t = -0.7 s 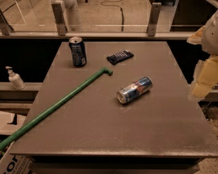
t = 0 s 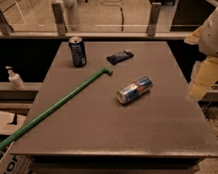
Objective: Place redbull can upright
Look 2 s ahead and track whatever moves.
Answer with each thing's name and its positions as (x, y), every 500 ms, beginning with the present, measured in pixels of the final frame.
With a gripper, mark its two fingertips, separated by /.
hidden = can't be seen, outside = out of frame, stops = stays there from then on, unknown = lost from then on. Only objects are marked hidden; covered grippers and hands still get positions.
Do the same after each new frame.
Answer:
robot gripper: (185, 41)/(191, 100) (167, 50)/(180, 109) (149, 60)/(170, 117) (134, 68)/(160, 121) (124, 73)/(154, 122)

